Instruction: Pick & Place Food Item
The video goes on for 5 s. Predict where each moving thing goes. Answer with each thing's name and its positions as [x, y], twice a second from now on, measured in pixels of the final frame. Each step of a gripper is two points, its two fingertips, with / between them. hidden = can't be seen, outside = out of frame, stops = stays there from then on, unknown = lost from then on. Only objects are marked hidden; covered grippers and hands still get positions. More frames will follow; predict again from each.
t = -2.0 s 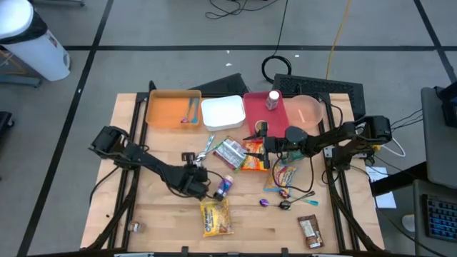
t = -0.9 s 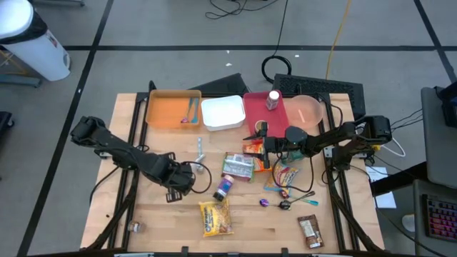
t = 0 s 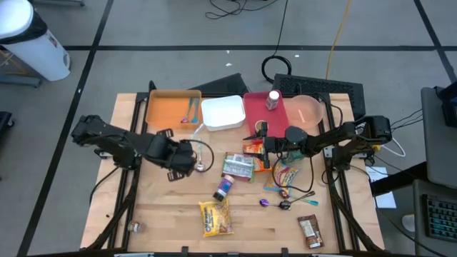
silver spoon with pale handle: [194, 134] [191, 109] [176, 96] hidden hidden [172, 110] stops
robot's left gripper: [174, 153]/[174, 153] [173, 130]/[173, 130] [164, 115]/[164, 115] [165, 120]/[165, 120] [165, 122]/[165, 122] [167, 122]/[167, 122] [167, 123]/[168, 125] [166, 120]/[168, 126] [178, 113]/[181, 120] [197, 128]/[197, 136] [210, 151]/[209, 159]

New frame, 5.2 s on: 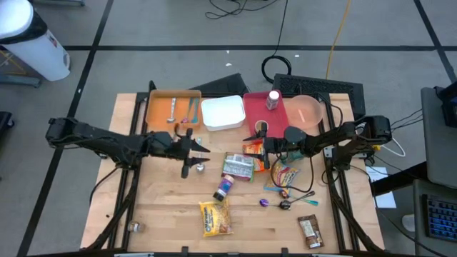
green and purple snack packet: [238, 166] [238, 166] [238, 166] [238, 166] [237, 166] [236, 165] [237, 163] [245, 155] [247, 160] [246, 166] [246, 167]
robot's left gripper: [211, 152]/[210, 159] [215, 156]/[215, 164] [217, 158]/[216, 165] [215, 159]/[214, 167] [216, 154]/[216, 161] [216, 154]/[215, 162] [215, 158]/[215, 165] [216, 159]/[215, 167] [224, 160]/[222, 168] [237, 157]/[235, 165] [245, 157]/[243, 165]
robot's right gripper: [243, 153]/[243, 141] [243, 154]/[243, 142] [244, 161]/[244, 150] [249, 164]/[253, 155] [249, 166]/[255, 159] [247, 166]/[250, 161] [244, 161]/[244, 160] [249, 149]/[249, 149] [250, 159]/[250, 159] stops

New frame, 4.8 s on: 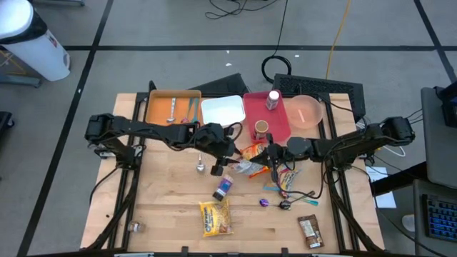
green and purple snack packet: [246, 166] [246, 168] [246, 168] [244, 164] [243, 159] [242, 158] [240, 159] [241, 159] stops
robot's left gripper: [242, 154]/[240, 162] [245, 156]/[243, 164] [245, 159]/[245, 160] [243, 160]/[243, 160] [242, 153]/[242, 153] [241, 151]/[241, 151] [241, 149]/[241, 150] [240, 147]/[240, 148] [242, 139]/[240, 148] [247, 142]/[245, 155] [250, 143]/[247, 154]

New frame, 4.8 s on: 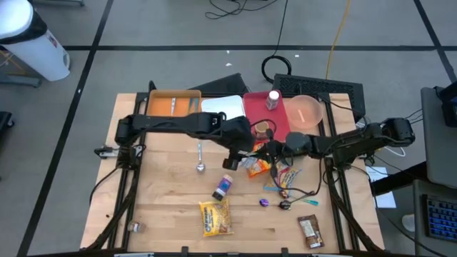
green and purple snack packet: [243, 158] [244, 158] [242, 155] [237, 148] [229, 133] [220, 109] [215, 100] [213, 103] [212, 106] [211, 108] hidden
robot's left gripper: [251, 144]/[248, 155] [248, 144]/[245, 155] [248, 148]/[247, 150] [242, 147]/[242, 147] [226, 132]/[226, 132] [219, 94]/[219, 94] [213, 87]/[213, 87] [213, 89]/[213, 89] [212, 90]/[212, 90] [209, 92]/[209, 92] [209, 95]/[209, 95]
robot's right gripper: [250, 155]/[250, 155] [248, 156]/[248, 156] [248, 156]/[248, 156] [248, 156]/[248, 154] [247, 153]/[247, 144] [247, 154]/[247, 143] [246, 148]/[247, 139] [250, 149]/[251, 140] [251, 148]/[252, 138] [252, 140]/[254, 131] [251, 145]/[253, 136]

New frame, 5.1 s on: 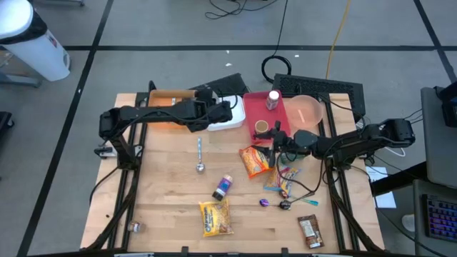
robot's left gripper: [210, 96]/[210, 96] [209, 101]/[209, 101] [209, 107]/[209, 107] [203, 111]/[203, 111] [204, 113]/[204, 113] [204, 110]/[204, 110] [206, 115]/[206, 115] [208, 109]/[208, 109] [209, 111]/[209, 111] [208, 113]/[208, 113] [207, 114]/[208, 114]
robot's right gripper: [251, 145]/[253, 136] [258, 152]/[258, 144] [261, 163]/[261, 154] stops

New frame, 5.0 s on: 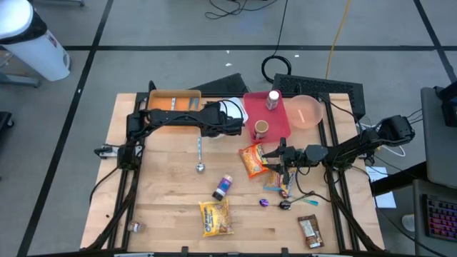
green and purple snack packet: hidden hidden hidden [211, 121] [211, 121] [211, 121] [211, 119] [211, 114] stops
robot's left gripper: [207, 114]/[208, 114] [205, 115]/[209, 116] [203, 111]/[214, 113] [203, 103]/[215, 106] [237, 136]/[243, 142] [228, 148]/[231, 151] [212, 137]/[216, 140] [207, 125]/[211, 128] [209, 127]/[212, 130] [202, 155]/[205, 160] [198, 179]/[199, 185]

